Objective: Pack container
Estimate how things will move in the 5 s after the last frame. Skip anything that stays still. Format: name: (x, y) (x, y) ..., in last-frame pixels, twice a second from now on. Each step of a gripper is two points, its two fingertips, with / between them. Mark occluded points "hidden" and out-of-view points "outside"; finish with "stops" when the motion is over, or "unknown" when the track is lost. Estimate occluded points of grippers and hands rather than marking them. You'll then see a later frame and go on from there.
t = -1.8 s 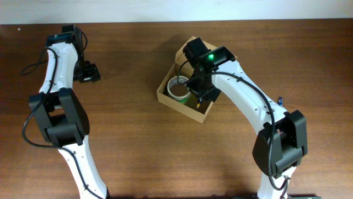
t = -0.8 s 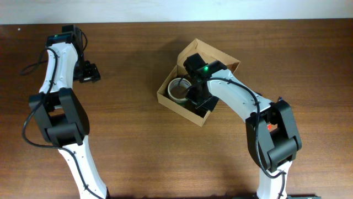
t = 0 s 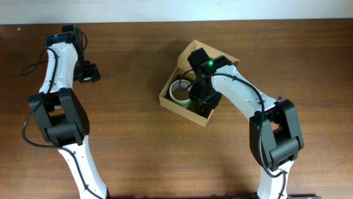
orange utility knife: hidden hidden (262, 111) (262, 111) (262, 111) (262, 111) (262, 111) (262, 111) (269, 69) (226, 69) (198, 74)
robot's right gripper: (196, 100)/(207, 106) (197, 85)/(210, 89) (228, 59)/(245, 60) (288, 66)/(308, 69) (269, 100)/(287, 98) (257, 103)/(272, 99) (255, 112)/(269, 110) (261, 111)/(262, 111) (270, 66)/(271, 66) (229, 60)/(231, 60) (197, 70)/(198, 69)

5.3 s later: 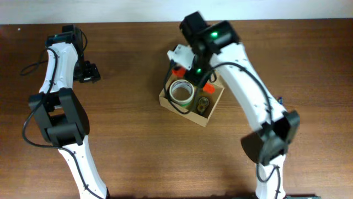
orange utility knife: (193, 80) (191, 103) (184, 107) (178, 110) stops
white masking tape roll: (181, 92) (181, 92) (179, 97) (176, 101) stops
robot's right gripper: (194, 83)/(195, 82) (191, 105)/(192, 104) (184, 114)/(186, 111) (184, 116)/(189, 107) (185, 87)/(192, 76) (264, 51)/(283, 43) (286, 93)/(303, 93) (273, 110)/(288, 110) (274, 110)/(286, 111) (275, 112)/(279, 113) (274, 113)/(275, 113)

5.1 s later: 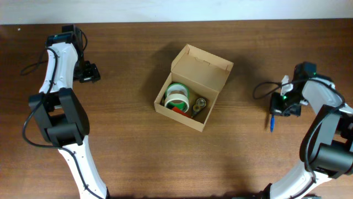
blue pen: (273, 114) (244, 104) (215, 94) (204, 96) (202, 98) (206, 99) (205, 106) (197, 110) (190, 105) (186, 102) (188, 109)
robot's right gripper: (272, 111)/(272, 111) (270, 51)/(270, 51) (207, 77)/(208, 77) (204, 91)/(205, 91) (201, 93)/(202, 93) (209, 95)/(209, 95) (204, 104)/(204, 104) (191, 112)/(191, 112) (184, 97)/(184, 97) (182, 100)/(183, 99) (183, 107)/(183, 107)

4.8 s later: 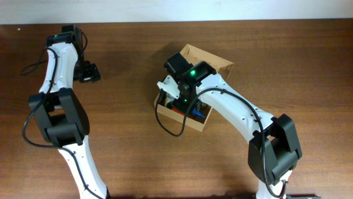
cardboard box: (193, 87) (193, 87) (193, 87) (194, 90) (194, 90) (194, 90) (194, 90) (193, 89) (190, 87) (186, 84) (184, 83)
correction tape dispenser: (199, 106) (199, 106) (199, 106) (198, 108) (198, 108) (198, 108) (198, 108) (198, 107) (197, 103) (196, 99) (195, 97)
blue pen: (188, 107) (189, 111) (185, 113) (187, 116) (188, 117) (188, 117) (188, 117) (189, 116) (191, 114) (193, 110) (193, 108)
robot's left gripper: (67, 89)/(93, 82) (67, 89)/(93, 82) (67, 89)/(93, 82) (67, 89)/(93, 82) (67, 89)/(93, 82) (67, 89)/(93, 82) (93, 83)/(101, 79) (120, 82)/(120, 82) (118, 68)/(118, 68) (119, 68)/(119, 68) (135, 59)/(135, 59)
robot's right gripper: (183, 106)/(183, 106) (183, 110)/(184, 109) (182, 113)/(183, 112) (177, 115)/(183, 105) (169, 84)/(176, 73) (210, 53)/(223, 49) (258, 61)/(268, 64) (240, 88)/(240, 88) (222, 63)/(222, 63) (209, 62)/(209, 62) (227, 63)/(227, 63)

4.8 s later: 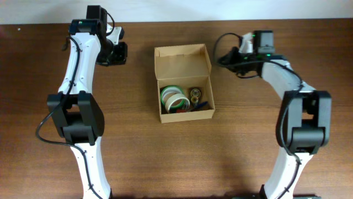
cardboard box: (184, 83) (184, 83) (185, 83) (184, 81) (184, 79) (183, 79) (181, 82) (180, 85) (183, 95) stops
robot's left gripper: (125, 61)/(125, 61) (148, 67)/(148, 67) (156, 58)/(156, 58) (158, 52)/(158, 52) (160, 51)/(160, 51) (160, 34)/(160, 34) (161, 45)/(161, 45) (165, 57)/(165, 57) (173, 63)/(173, 63) (178, 70)/(178, 70) (159, 93)/(159, 93)
robot's right gripper: (220, 61)/(220, 61) (221, 65)/(221, 65) (212, 69)/(212, 69) (207, 56)/(207, 56) (206, 55)/(206, 55) (205, 41)/(205, 41) (200, 42)/(200, 42) (202, 48)/(202, 48) (203, 61)/(203, 61) (209, 84)/(209, 84) (212, 88)/(212, 88)

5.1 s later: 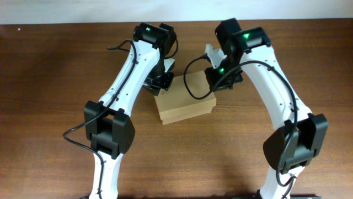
cardboard box: (184, 98) (184, 97) (184, 97) (184, 97) (184, 97) (186, 97) (192, 97) stops
robot's left gripper: (158, 94)/(158, 94) (157, 100)/(157, 100) (151, 86)/(151, 86) (110, 59)/(114, 58) (116, 70)/(116, 70) (152, 91)/(152, 91) (163, 81)/(163, 81) (133, 72)/(133, 72) (98, 78)/(119, 68) (93, 76)/(115, 67) (92, 76)/(114, 67)
robot's right gripper: (211, 89)/(211, 89) (208, 99)/(208, 99) (215, 77)/(215, 77) (246, 60)/(246, 60) (259, 62)/(259, 62) (260, 62)/(260, 62) (260, 62)/(260, 62) (262, 66)/(262, 66) (246, 68)/(271, 70) stops

